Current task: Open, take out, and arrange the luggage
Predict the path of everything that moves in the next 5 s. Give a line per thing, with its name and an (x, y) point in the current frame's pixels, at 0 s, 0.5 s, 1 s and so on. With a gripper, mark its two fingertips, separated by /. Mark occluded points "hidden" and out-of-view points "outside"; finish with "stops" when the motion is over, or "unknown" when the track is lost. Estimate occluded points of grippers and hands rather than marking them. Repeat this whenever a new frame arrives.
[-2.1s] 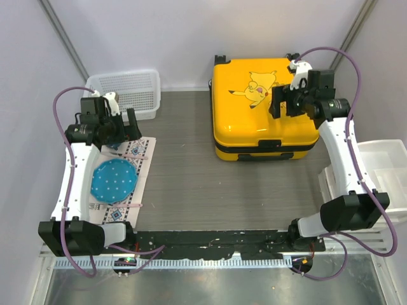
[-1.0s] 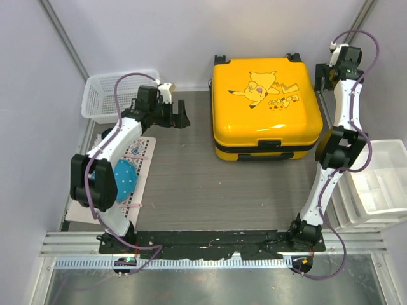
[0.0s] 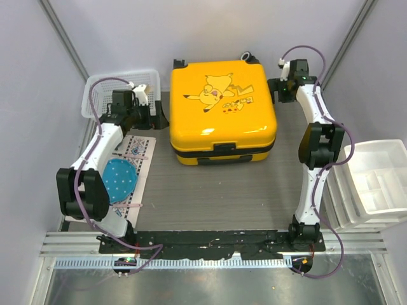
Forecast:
yellow Pikachu suitcase: (221, 112) (213, 112) (213, 112) (213, 112) (213, 112) (213, 112) (213, 112) (213, 112) (214, 112) (216, 113) (235, 114)
robot's left gripper: (150, 124)/(168, 123) (139, 125)/(157, 126) (145, 123)/(161, 128) (144, 123)/(160, 129) (144, 124)/(159, 129) (143, 124)/(159, 129) (143, 124)/(158, 129) (143, 124)/(158, 130) (149, 134)/(163, 140) (167, 144)/(176, 153) (201, 154)/(207, 160)
robot's right gripper: (268, 103)/(287, 101) (276, 113)/(293, 106) (275, 145)/(281, 129) (270, 147)/(272, 135) (266, 142)/(270, 133) (265, 138)/(269, 132) (265, 137)/(267, 133) (266, 140)/(267, 140) (262, 152)/(262, 152) (255, 153)/(255, 153) (263, 155)/(263, 155)

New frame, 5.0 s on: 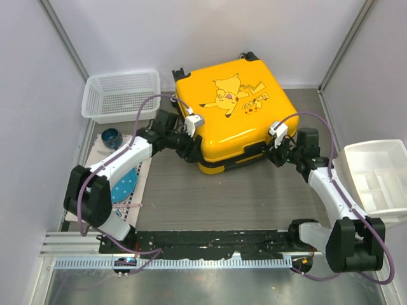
robot's left gripper: (198, 154)/(205, 160) (206, 156)/(214, 161) (190, 150)/(198, 155) (198, 155)/(203, 158) (187, 156)/(194, 160) (189, 174)/(198, 184) (201, 165)/(209, 173) (207, 164)/(208, 165) (204, 162)/(204, 162) (192, 143)/(192, 143) (186, 123)/(186, 123)
robot's right gripper: (263, 154)/(263, 154) (245, 164)/(245, 164) (223, 171)/(223, 171) (212, 169)/(212, 169) (197, 168)/(203, 164) (235, 161)/(245, 150) (245, 179)/(251, 167) (242, 177)/(247, 166) (244, 170)/(246, 164) (245, 169)/(247, 164) (247, 168)/(249, 163)

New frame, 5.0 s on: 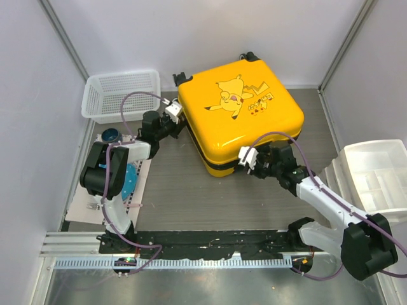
yellow Pikachu suitcase: (238, 115) (243, 115) (252, 118) stops
robot's left gripper: (186, 123)/(186, 123) (195, 129)/(195, 129) (211, 142)/(211, 142) (210, 142)/(210, 142) (189, 117)/(189, 117) (171, 102)/(185, 110) (164, 69)/(171, 90) (175, 101)/(179, 119) (176, 72)/(182, 92) (193, 77)/(195, 98) (195, 85)/(195, 98)
robot's right gripper: (247, 168)/(249, 163) (258, 167)/(260, 162) (269, 161)/(273, 154) (233, 132)/(241, 124) (240, 126)/(248, 119) (250, 130)/(259, 122) (282, 150)/(293, 147) (292, 158)/(301, 157) (293, 163)/(301, 162) stops

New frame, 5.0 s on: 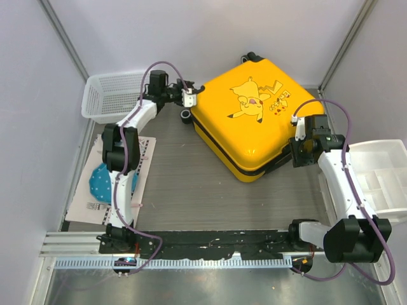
yellow Pikachu suitcase: (254, 118) (247, 121) (246, 115) (243, 116) (243, 116) (243, 116) (243, 116) (243, 116) (243, 116) (243, 115) (249, 113)
robot's left gripper: (195, 85)/(195, 98) (186, 102)/(186, 115) (190, 122)/(192, 138) (179, 136)/(184, 159) (163, 137)/(176, 153) (176, 125)/(181, 146) (182, 124)/(183, 143) (190, 127)/(190, 144) (189, 130)/(190, 143) (190, 131)/(190, 144) (201, 132)/(202, 144)
robot's right gripper: (295, 165)/(303, 163) (296, 153)/(303, 152) (302, 103)/(310, 101) (282, 102)/(299, 93) (227, 125)/(235, 110) (266, 121)/(281, 114) (303, 123)/(316, 129) (298, 111)/(306, 119) (296, 107)/(299, 119) (297, 104)/(296, 114) (309, 95)/(310, 106)

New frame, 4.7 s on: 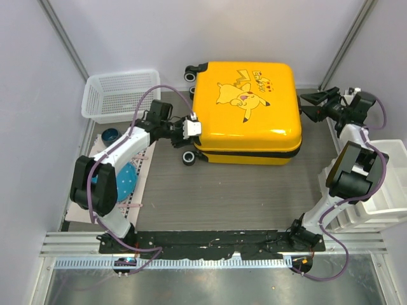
yellow Pikachu suitcase: (244, 113) (253, 113) (253, 115) (252, 115) (252, 115) (252, 115) (254, 115) stops
robot's left gripper: (194, 132)/(194, 144) (209, 132)/(210, 144) (193, 131)/(198, 147) (177, 143)/(186, 158) (155, 149)/(169, 159) (155, 154)/(168, 164) (159, 149)/(173, 161) (176, 141)/(186, 157) (199, 148)/(204, 159) (201, 150)/(205, 158) (206, 150)/(208, 154)
robot's right gripper: (300, 96)/(299, 106) (312, 93)/(318, 104) (297, 97)/(307, 103) (241, 105)/(253, 93) (192, 151)/(195, 132) (195, 154)/(196, 135) (195, 147)/(196, 136) (199, 144)/(199, 133) stops

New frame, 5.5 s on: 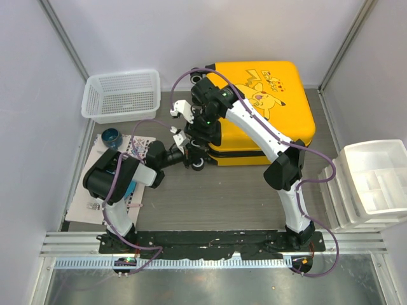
yellow Pikachu suitcase: (256, 114) (257, 114) (260, 114) (263, 115) (264, 117) (264, 119) (263, 119) (265, 121) (267, 121) stops
robot's left gripper: (206, 152)/(206, 152) (199, 141)/(199, 141) (202, 122)/(202, 122) (206, 118)/(206, 118) (200, 123)/(200, 123) (184, 108)/(185, 108) (188, 116)/(194, 125) (191, 117)/(197, 128) (211, 126)/(214, 136) (217, 130)/(218, 133) (215, 129)/(215, 129)
robot's right gripper: (200, 143)/(202, 132) (201, 143)/(203, 133) (207, 149)/(209, 138) (210, 148)/(212, 136) (214, 154)/(216, 142) (218, 159)/(220, 147) (209, 150)/(212, 139) (221, 167)/(223, 155) (222, 162)/(224, 150) stops

